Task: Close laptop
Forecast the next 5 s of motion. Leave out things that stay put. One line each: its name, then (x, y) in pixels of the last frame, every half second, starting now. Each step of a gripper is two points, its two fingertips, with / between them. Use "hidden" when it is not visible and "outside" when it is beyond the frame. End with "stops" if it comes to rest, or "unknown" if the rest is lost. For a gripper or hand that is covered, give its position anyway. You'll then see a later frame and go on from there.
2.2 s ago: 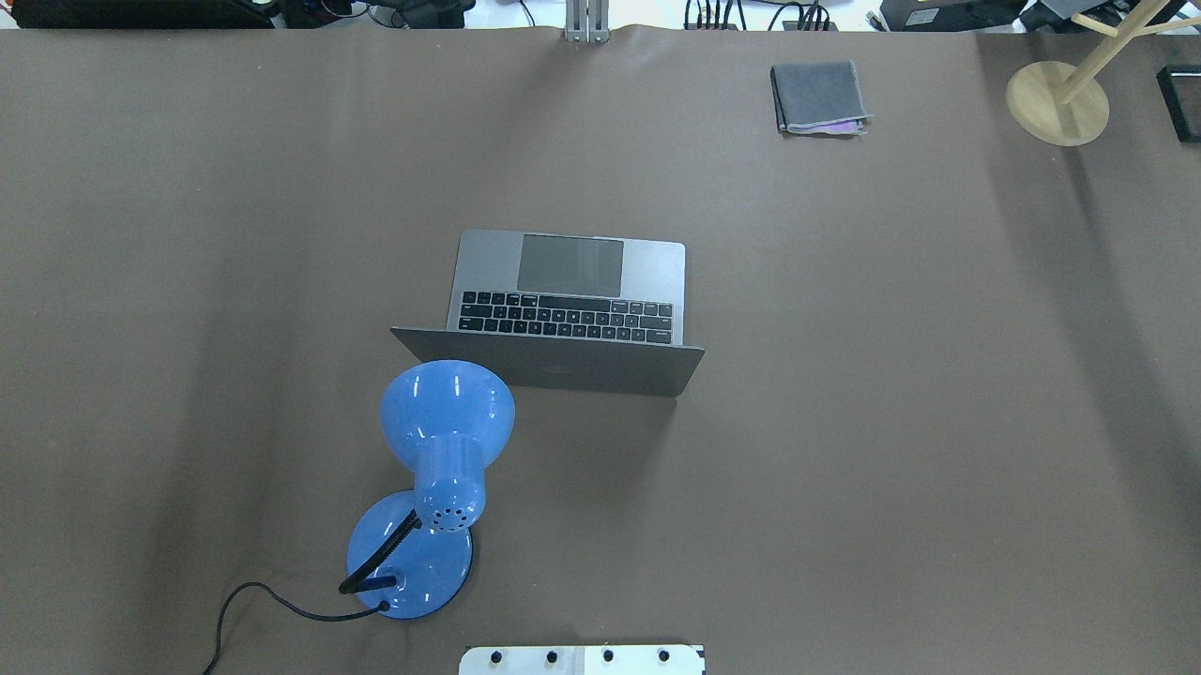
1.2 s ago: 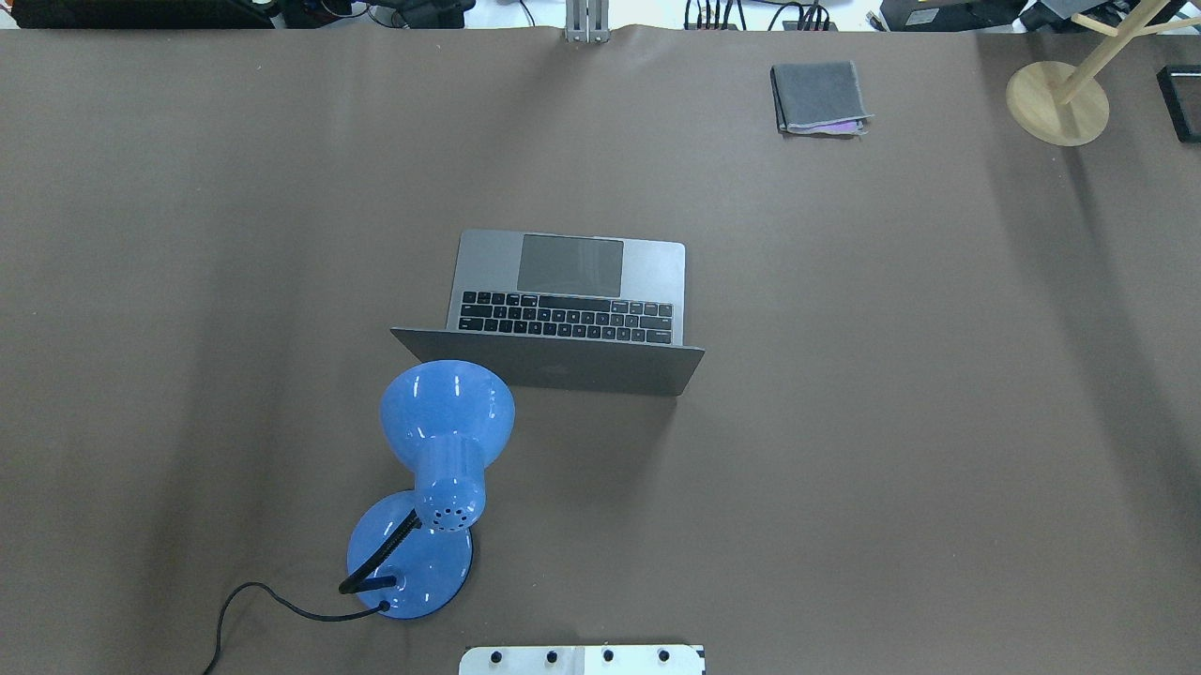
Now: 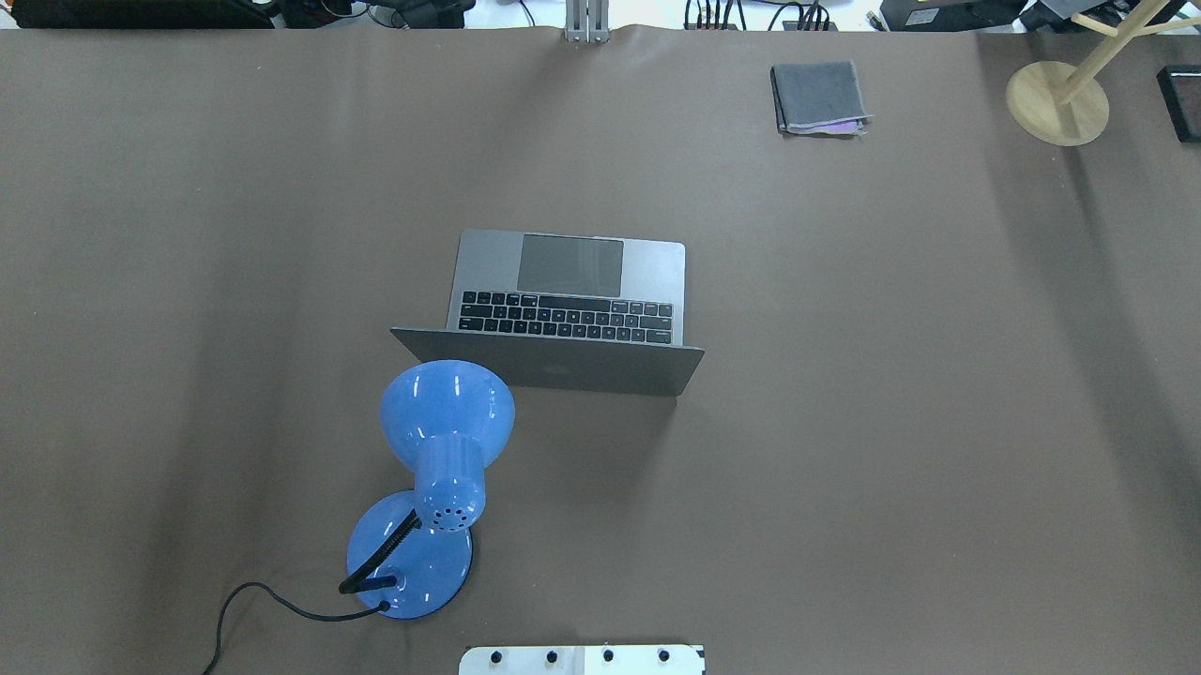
robot's left gripper: outside outside outside outside outside outside outside/(13, 184) (168, 246)/(168, 246) (329, 320)/(329, 320) (356, 361)/(356, 361) (363, 374)/(363, 374)
robot's right gripper: outside outside outside outside outside outside (1102, 233)/(1150, 233) (970, 317)/(970, 317) (861, 363)/(861, 363) (801, 395)/(801, 395) (739, 443)/(739, 443)

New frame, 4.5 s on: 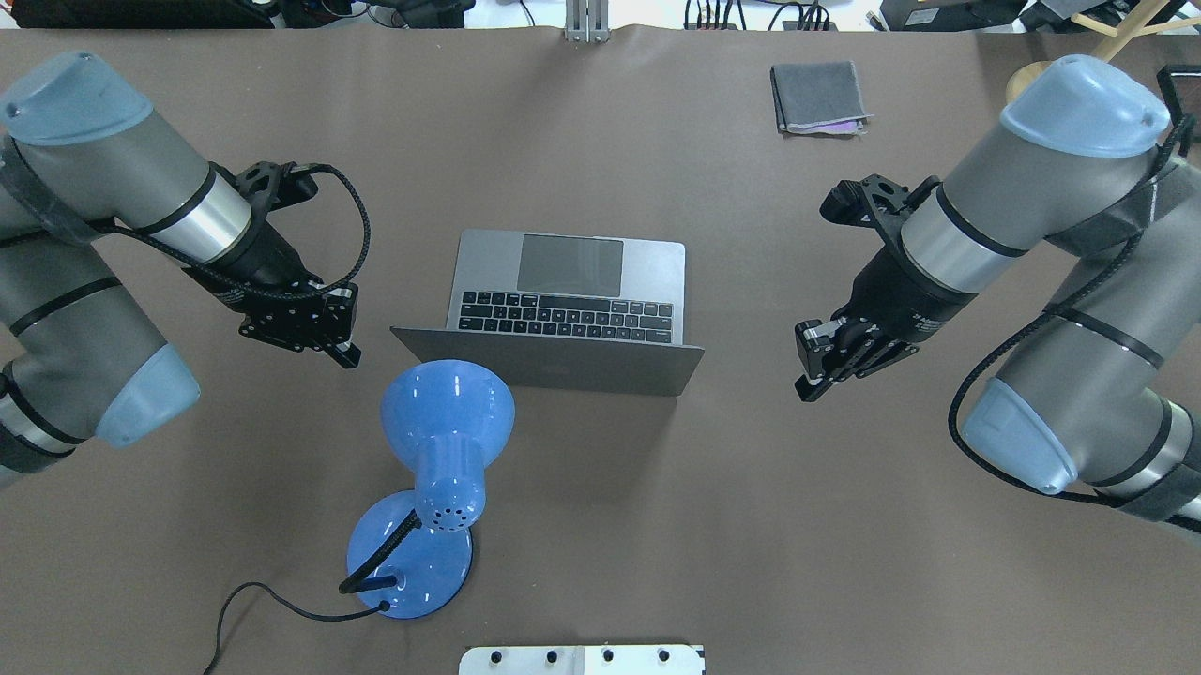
robot's left gripper: (355, 360)/(355, 360) (363, 374)/(363, 374) (396, 394)/(396, 394) (415, 402)/(415, 402) (450, 374)/(450, 374) (442, 261)/(442, 261) (440, 229)/(440, 229) (454, 212)/(454, 212) (463, 217)/(463, 217) (485, 237)/(485, 237) (447, 178)/(447, 178)
robot's right gripper: (802, 394)/(802, 394) (743, 441)/(743, 441) (689, 450)/(689, 450) (683, 405)/(683, 405) (680, 364)/(680, 364) (695, 302)/(695, 302) (677, 269)/(677, 269) (649, 248)/(649, 248) (648, 238)/(648, 238) (655, 236)/(655, 236) (658, 193)/(658, 193)

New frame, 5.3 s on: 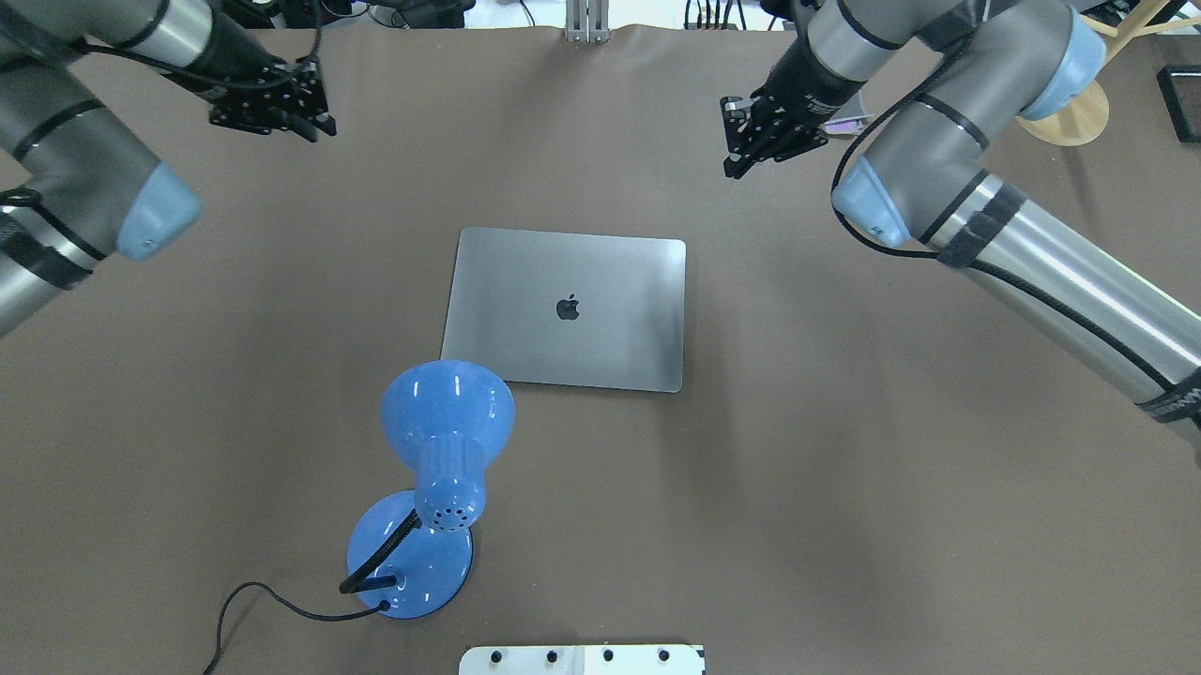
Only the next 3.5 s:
robot's left gripper: (319, 133)/(334, 128) (0, 149)/(72, 137) outside outside outside stops
robot's right gripper: (727, 172)/(731, 173) (888, 166)/(941, 175) (1148, 212)/outside outside outside outside stops

